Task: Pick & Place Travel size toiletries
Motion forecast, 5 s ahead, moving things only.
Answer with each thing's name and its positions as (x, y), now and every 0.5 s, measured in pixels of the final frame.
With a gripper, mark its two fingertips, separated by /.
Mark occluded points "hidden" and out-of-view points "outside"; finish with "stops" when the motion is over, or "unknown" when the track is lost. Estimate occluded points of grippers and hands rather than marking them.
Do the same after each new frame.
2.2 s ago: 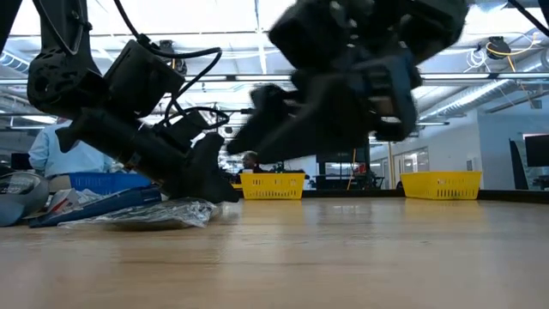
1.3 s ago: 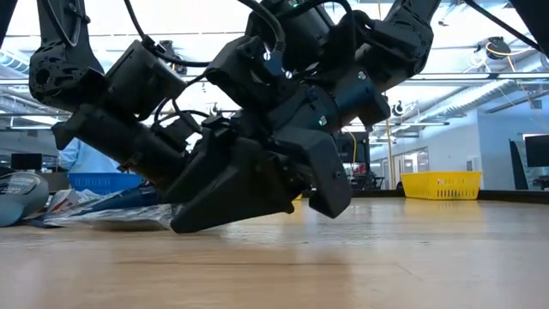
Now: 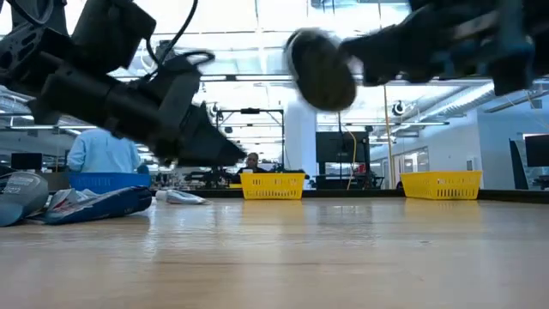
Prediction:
round black item in clear wrapper: (322, 70) (333, 33) (326, 49) (320, 65) (284, 116) (262, 153) (268, 155) (283, 167) (272, 157) (255, 141) (269, 161)
robot's left gripper: (240, 161)/(248, 154) (299, 96)/(306, 80) (321, 43)/(322, 18) (316, 68)/(317, 65) (246, 168)/(247, 167) (252, 163)/(254, 161) (259, 155)/(261, 152) (224, 174)/(225, 172) (217, 161)/(220, 162) (222, 167)/(226, 169) (221, 168)/(224, 170)
robot's right gripper: (344, 40)/(344, 40) outside outside (345, 24)/(344, 25) (350, 86)/(343, 94) (282, 109)/(283, 117) (266, 128)/(266, 133) (279, 152)/(280, 153) (277, 127)/(279, 128) (260, 127)/(262, 128) (274, 147)/(275, 148)

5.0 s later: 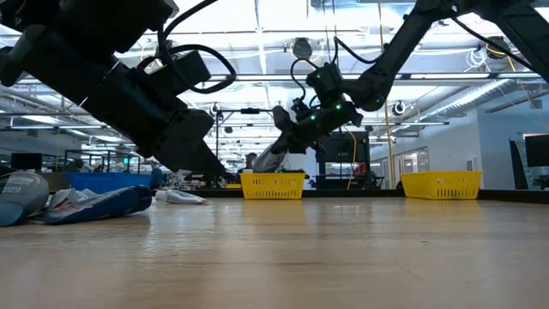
round black item in clear wrapper: (269, 161) (271, 179) (282, 179) hidden hidden hidden hidden hidden hidden hidden hidden
dark blue tube: (99, 206) (99, 206) (99, 206) (99, 206) (99, 206) (99, 206) (99, 206) (99, 206) (99, 206) (99, 206) (118, 190)
yellow plastic basket: (272, 186) (273, 185) (282, 185) (287, 185) (287, 185) (281, 186) (276, 186) (271, 186) stops
robot's left gripper: (221, 168)/(224, 170) (222, 167)/(225, 169) (220, 168)/(224, 170) (221, 168)/(225, 170) (221, 168)/(225, 170) (221, 170)/(224, 172) (202, 105)/(205, 103) (191, 56)/(191, 49) (108, 145)/(122, 118) (103, 200)/(127, 190) (131, 208)/(141, 206)
robot's right gripper: (274, 147)/(275, 148) (273, 166)/(275, 168) (272, 163)/(281, 171) (292, 138)/(304, 142) (331, 171)/(337, 171) (314, 166)/(316, 166) (322, 155)/(322, 155) (329, 151)/(329, 151) (335, 176)/(334, 175) stops

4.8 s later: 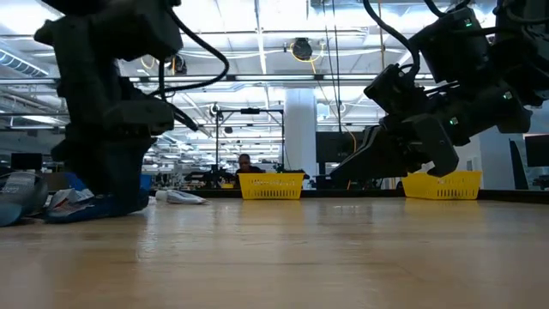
dark blue tube: (98, 206) (148, 165) (131, 135) (127, 150) (123, 166) hidden hidden hidden hidden hidden hidden
white and purple tube: (181, 197) (181, 197) (181, 197) (181, 197) (181, 197) (181, 197) (181, 197) (181, 197) (182, 197) (197, 190) (246, 156)
robot's left gripper: (117, 212)/(132, 210) (157, 166)/(164, 167) (139, 133)/(146, 138) (115, 166)/(122, 170) (121, 169)/(128, 173) (120, 167)/(133, 174) (158, 154)/(165, 159) (174, 187)/(173, 192) (173, 197)/(168, 204) (182, 197)/(182, 198) (240, 148)/(240, 145)
robot's right gripper: (335, 175)/(335, 175) (335, 175)/(335, 175) (335, 176)/(335, 176) (335, 176)/(335, 176) (335, 175)/(335, 175) (335, 176)/(335, 175) (335, 176)/(335, 175) (335, 176)/(335, 176) (335, 177)/(335, 177) (335, 177)/(335, 176) (341, 162)/(332, 153)

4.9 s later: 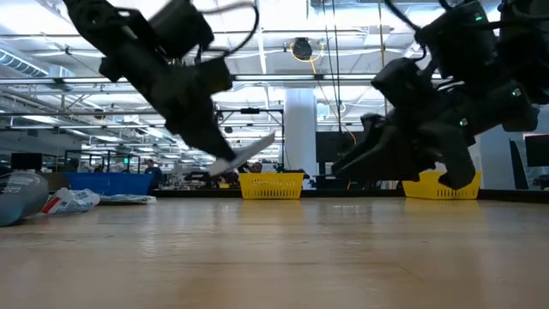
white and purple tube: (242, 155) (262, 160) (291, 168) (320, 175) (454, 90) hidden hidden hidden hidden hidden hidden
robot's left gripper: (235, 159)/(234, 158) (253, 170)/(252, 166) (283, 192)/(282, 189) (286, 188)/(284, 182) (260, 197)/(266, 200) (265, 184)/(271, 190) (271, 180)/(276, 185) (270, 181)/(276, 185) (268, 183)/(273, 188) (251, 157)/(255, 168) (168, 179)/(172, 184)
robot's right gripper: (340, 174)/(335, 169) (333, 130)/(316, 111) (331, 167)/(317, 153) (342, 167)/(341, 167) (441, 68)/(440, 68) outside outside outside outside (454, 35)/(441, 50) (361, 124)/(358, 128)

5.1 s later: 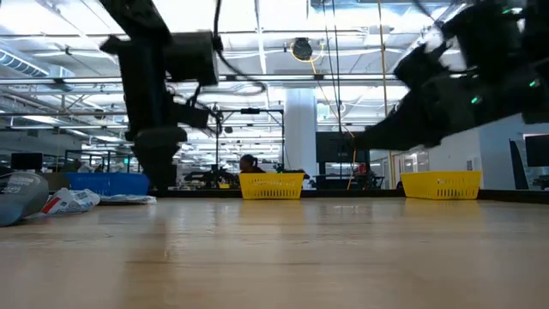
round black item in clear wrapper: (121, 199) (121, 199) (118, 199) (145, 198) (164, 197) (166, 197) (171, 197) (176, 197) (179, 197) (183, 197) (189, 197)
robot's left gripper: (157, 187)/(162, 193) (134, 190)/(145, 201) (130, 202)/(135, 206) (187, 197)/(187, 197) (239, 169)/(239, 169) (180, 194)/(181, 199) (179, 202)/(179, 203) (208, 186)/(208, 187) (164, 190)/(162, 193) (167, 189)/(153, 204) (173, 195)/(169, 203)
robot's right gripper: (355, 140)/(353, 144) (347, 197)/(347, 193) (343, 195)/(343, 191) (342, 194)/(342, 190) (328, 176)/(329, 173) (325, 193)/(325, 188) (328, 197)/(326, 191) (306, 179)/(304, 171) (297, 186)/(294, 175) (306, 200)/(301, 189) (306, 200)/(301, 189)

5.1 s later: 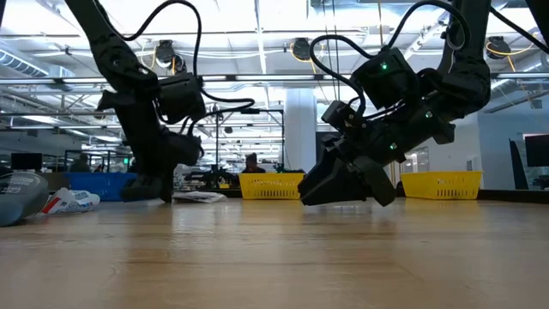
round black item in clear wrapper: (190, 197) (226, 178) (249, 159) (265, 157) (273, 172) (264, 136) (264, 144) (267, 163) (267, 178) hidden hidden
robot's left gripper: (173, 196)/(172, 200) (203, 178)/(203, 178) (223, 159)/(223, 159) (240, 155)/(240, 155) (223, 157)/(223, 157) (225, 156)/(229, 157) (221, 153)/(226, 155) (221, 154)/(226, 155) (221, 154)/(226, 155) (221, 153)/(226, 154) (203, 160)/(210, 164)
robot's right gripper: (306, 200)/(301, 189) (294, 179)/(291, 169) (289, 140)/(288, 133) (265, 133)/(261, 131) (271, 145)/(271, 145) (269, 106)/(270, 106) (269, 143)/(270, 144) (268, 147)/(269, 148) (275, 162)/(277, 164) (279, 147)/(287, 151) (267, 151)/(269, 150)

